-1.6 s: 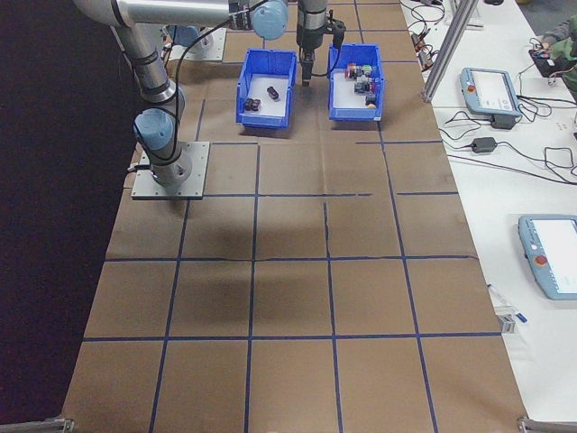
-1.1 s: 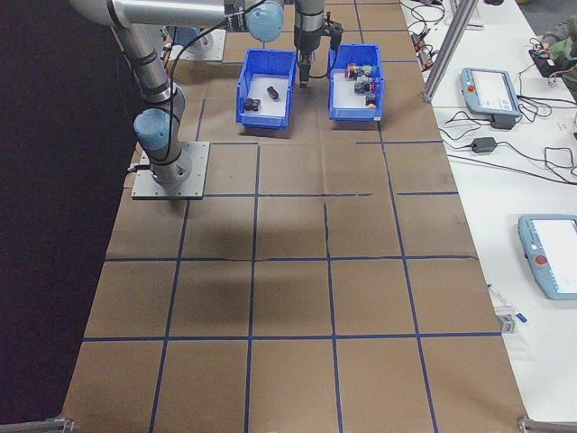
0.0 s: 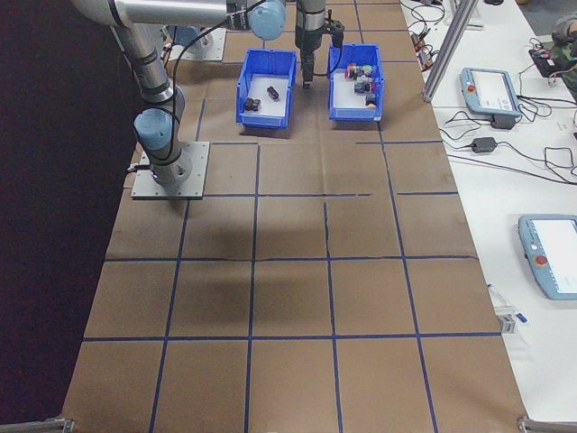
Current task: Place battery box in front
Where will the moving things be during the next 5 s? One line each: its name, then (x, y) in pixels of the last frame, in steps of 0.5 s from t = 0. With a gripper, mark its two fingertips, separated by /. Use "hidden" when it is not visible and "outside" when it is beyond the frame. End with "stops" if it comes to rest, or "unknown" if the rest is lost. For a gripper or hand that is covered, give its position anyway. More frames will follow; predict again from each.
blue bin with few black parts: (267, 88) (267, 88) (267, 88) (267, 88) (267, 88) (267, 88) (267, 88) (271, 84) (280, 74) (290, 64) (310, 62)
blue bin with colored push buttons: (355, 82) (355, 82) (355, 82) (355, 82) (355, 82) (355, 82) (355, 82) (358, 87) (365, 100) (372, 112) (367, 129)
right gripper: (307, 88)/(307, 79) (329, 78)/(317, 70) (349, 67)/(325, 59) (352, 47)/(325, 47) (348, 54)/(321, 54) (344, 61)/(322, 61) (340, 67)/(322, 67) (341, 75)/(327, 75) (346, 83)/(336, 82) (352, 91)/(345, 90) (345, 107)/(339, 107)
left gripper: outside outside outside (231, 32)/(254, 34) (227, 49)/(251, 50) (228, 58)/(251, 58) (230, 67)/(252, 67) (237, 67)/(256, 67) (250, 55)/(264, 55) (263, 44)/(271, 44) (284, 41)/(291, 41)

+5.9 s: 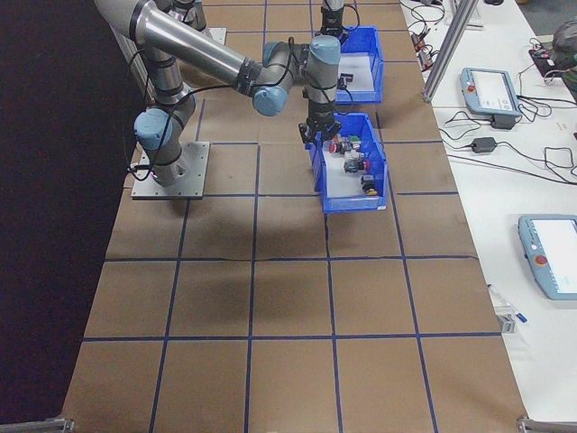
blue bin with few black parts: (354, 65) (360, 76) (359, 79) (357, 81) stops
blue bin with colored push buttons: (349, 162) (341, 164) (330, 157) (318, 149) (307, 139) (295, 121) (283, 103) (278, 97) stops
right gripper: (321, 144)/(315, 145) (313, 145)/(306, 145) (302, 138)/(295, 138) (291, 130)/(284, 130) (280, 121)/(273, 121) (269, 103)/(263, 103) (258, 86)/(253, 86) (254, 80)/(248, 80) (253, 80)/(247, 80) (266, 77)/(252, 77) (284, 72)/(259, 72)
left gripper: (329, 45)/(335, 45) (336, 58)/(342, 58) outside outside outside outside outside outside outside outside outside

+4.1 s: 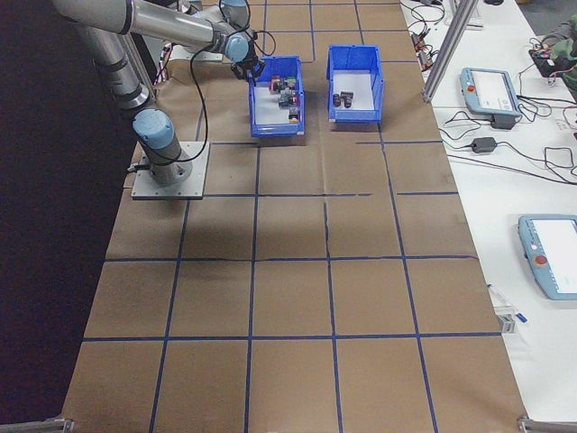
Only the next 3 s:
right gripper: (252, 80)/(246, 80) (270, 76)/(253, 76) (288, 72)/(261, 72) (300, 80)/(283, 74) (311, 88)/(304, 77) (310, 87)/(308, 76) (308, 85)/(309, 75)

